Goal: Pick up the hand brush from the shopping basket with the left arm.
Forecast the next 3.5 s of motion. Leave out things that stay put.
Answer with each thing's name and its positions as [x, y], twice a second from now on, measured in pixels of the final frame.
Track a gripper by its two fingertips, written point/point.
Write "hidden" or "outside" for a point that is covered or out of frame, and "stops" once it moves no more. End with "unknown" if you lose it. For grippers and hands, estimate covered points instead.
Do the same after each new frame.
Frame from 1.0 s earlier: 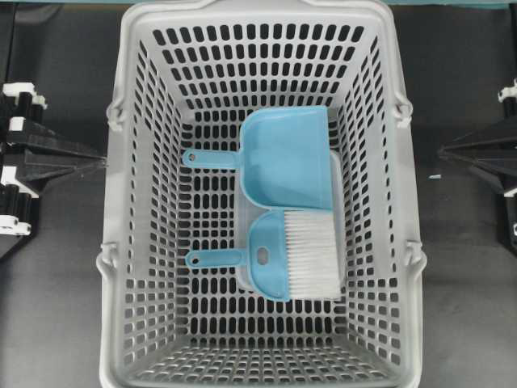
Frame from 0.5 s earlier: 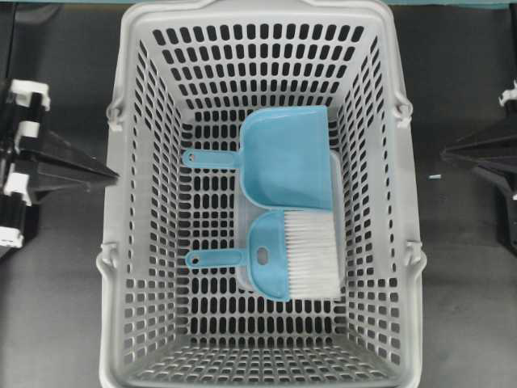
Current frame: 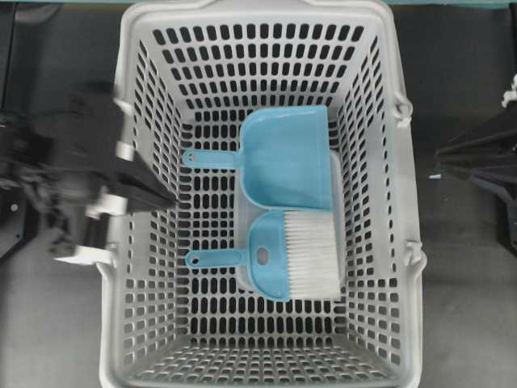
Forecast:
blue hand brush with white bristles: [279, 255] [279, 255] [279, 255] [279, 257] [278, 265] [280, 259] [285, 244] [289, 233]
left gripper: [175, 199]/[174, 204] [212, 192]/[204, 254] [209, 215]/[203, 268] [207, 237]/[202, 278] [207, 250]/[204, 272] [206, 247]/[204, 263] [204, 234]/[202, 251] [202, 223]/[200, 242]
right gripper: [436, 151]/[438, 163] [434, 133]/[443, 185] [437, 136]/[446, 187] [440, 138]/[449, 189] stops

